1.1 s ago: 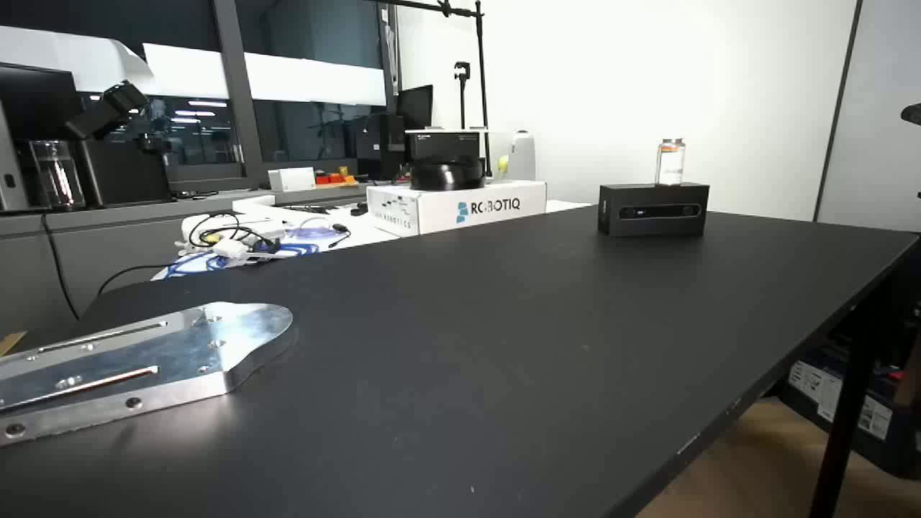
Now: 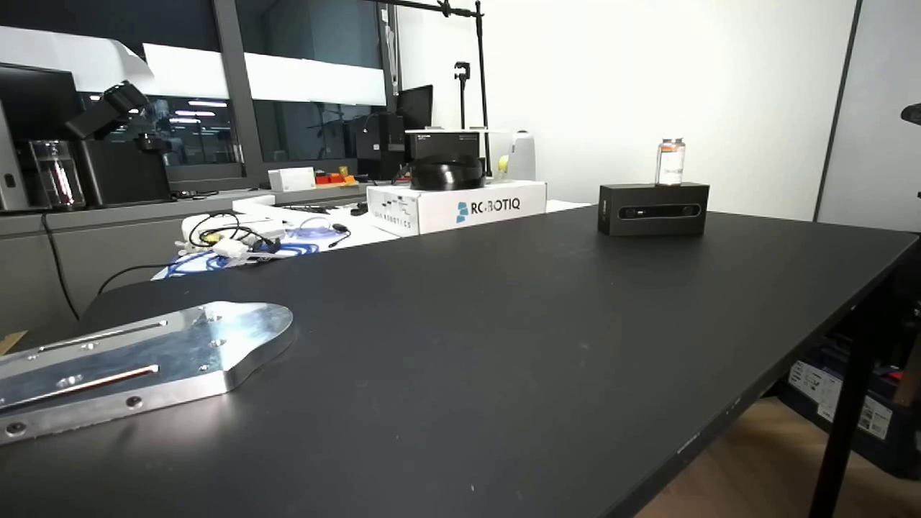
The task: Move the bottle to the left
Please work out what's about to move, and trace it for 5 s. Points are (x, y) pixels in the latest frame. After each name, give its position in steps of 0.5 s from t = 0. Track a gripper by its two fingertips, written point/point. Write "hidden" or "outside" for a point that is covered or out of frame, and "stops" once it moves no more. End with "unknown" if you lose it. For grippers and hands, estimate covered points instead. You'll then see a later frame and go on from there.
small bottle with white cap: (671, 158) (671, 158) (671, 158) (671, 158) (671, 158) (671, 158) (671, 158) (671, 158) (660, 151) (657, 171) (654, 196)
black two-finger gripper: outside (648, 3)/(694, 14) (645, 36)/(692, 38) (642, 70)/(690, 67) (646, 98)/(695, 93) (649, 113)/(697, 108) (649, 126)/(697, 122) (653, 140)/(693, 136) (648, 133)/(676, 132) (645, 151)/(673, 148) (643, 172)/(673, 168)

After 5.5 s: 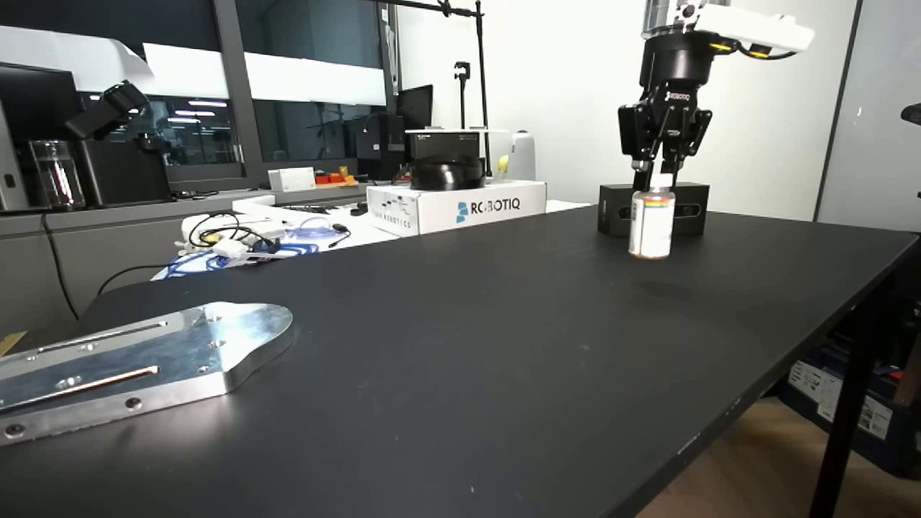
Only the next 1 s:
small bottle with white cap: (652, 219) (661, 232) (671, 245)

